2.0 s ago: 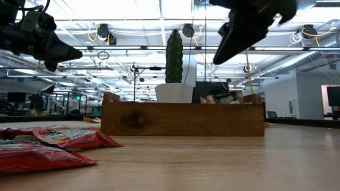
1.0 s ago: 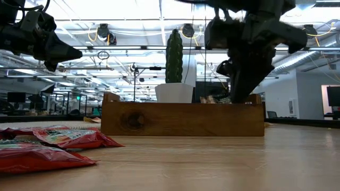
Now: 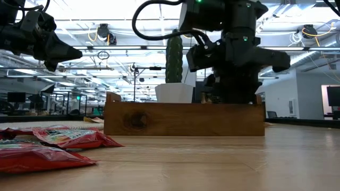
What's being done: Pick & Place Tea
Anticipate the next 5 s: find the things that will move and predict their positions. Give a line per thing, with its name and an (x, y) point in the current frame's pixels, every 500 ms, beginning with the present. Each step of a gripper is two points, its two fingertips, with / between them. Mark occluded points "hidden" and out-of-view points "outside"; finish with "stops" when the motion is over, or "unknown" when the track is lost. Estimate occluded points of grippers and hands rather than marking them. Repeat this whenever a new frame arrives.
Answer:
tan tea packet with dark label: (262, 125) (262, 125) (262, 125) (262, 125) (262, 125) (262, 125) (262, 125) (262, 125) (264, 125) (267, 125) (251, 103)
robot's right gripper: (225, 132)/(225, 132) (214, 123)/(214, 123) (208, 119)/(208, 119) (215, 80)/(215, 80) (245, 98)/(247, 95) (252, 121)/(260, 119) (258, 138)/(267, 134) (262, 131)/(265, 131) (261, 126)/(263, 126) (257, 136)/(268, 135) (272, 143)/(276, 142)

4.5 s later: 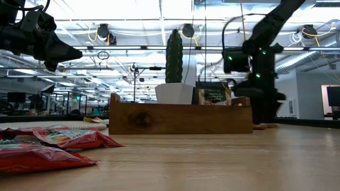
tan tea packet with dark label: (267, 125) (251, 103) (235, 80) (221, 68) (215, 82) (215, 90) (213, 94) (215, 103) stops
robot's right gripper: (257, 136)/(268, 135) (272, 143)/(276, 142) (237, 95)/(238, 95) (211, 72)/(211, 73) (206, 90)/(207, 91) (207, 96)/(207, 96) (201, 99)/(210, 102) (200, 93)/(209, 95) (192, 49)/(196, 51) (212, 83)/(212, 83) (210, 103)/(210, 103)

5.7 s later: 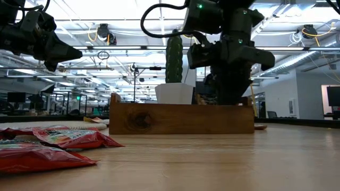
wooden box: (182, 117) (182, 117) (181, 117) (181, 117) (183, 117) (181, 117) (177, 117) (174, 117) stops
tan tea packet with dark label: (215, 106) (212, 106) (211, 105) (211, 105) (214, 106) (212, 106) (208, 105) (204, 105) stops
robot's right gripper: (220, 126)/(220, 126) (213, 123)/(213, 123) (205, 115)/(205, 115) (215, 115)/(215, 115) (218, 124)/(218, 124) (215, 134)/(215, 134) (209, 126)/(209, 126) (203, 118)/(203, 118) (204, 111)/(204, 111) (221, 70)/(221, 70) (231, 99)/(236, 97)

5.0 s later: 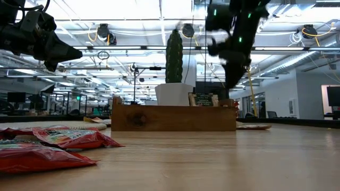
tan tea packet with dark label: (234, 125) (236, 124) (238, 124) (237, 114) (231, 94) (209, 83) (204, 93) (200, 99) stops
robot's right gripper: (231, 99)/(236, 97) (230, 129)/(240, 127) (233, 135)/(242, 134) (238, 134)/(239, 134) (231, 89)/(231, 89) (205, 92)/(205, 92) (201, 105)/(202, 105) (199, 103)/(205, 103) (196, 70)/(201, 71) (201, 83)/(201, 83) (208, 110)/(208, 110)

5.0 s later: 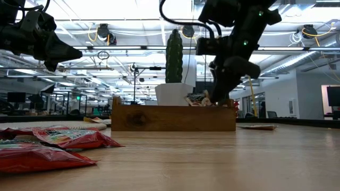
tan tea packet with dark label: (201, 100) (198, 100) (195, 101) (195, 101) (195, 101) (192, 107) (187, 123) (179, 127) (170, 127) (180, 117) (193, 105)
robot's right gripper: (208, 110)/(208, 110) (206, 106)/(206, 106) (208, 101)/(208, 101) (195, 89)/(195, 88) (204, 107)/(201, 101) (208, 111)/(207, 110) (205, 113)/(205, 113) (189, 109)/(186, 109) (184, 145)/(182, 140) (181, 138)/(180, 137) (183, 93)/(183, 93)

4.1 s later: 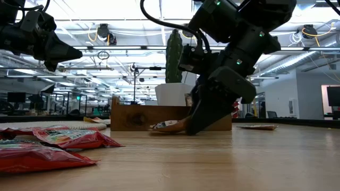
wooden box: (171, 117) (171, 117) (171, 117) (171, 117) (167, 117) (165, 117) (165, 117) (165, 117) (166, 117) (166, 117) (162, 117)
tan tea packet with dark label: (200, 106) (200, 106) (200, 106) (200, 106) (197, 106) (194, 106) (194, 106) (194, 106) (195, 106) (195, 106) (192, 106)
tan tea packet with dark label: (169, 126) (182, 115) (195, 103) (208, 91) (198, 94) (192, 94) (191, 93) (191, 95) (192, 98) stops
robot's right gripper: (184, 143)/(183, 139) (181, 137)/(181, 137) (191, 73)/(191, 73) (216, 103)/(216, 103) (202, 101)/(205, 101) (197, 108)/(205, 106) (196, 102)/(205, 100) (194, 100)/(204, 98) (191, 108)/(200, 107) (192, 98)/(202, 99) (203, 111)/(210, 110)

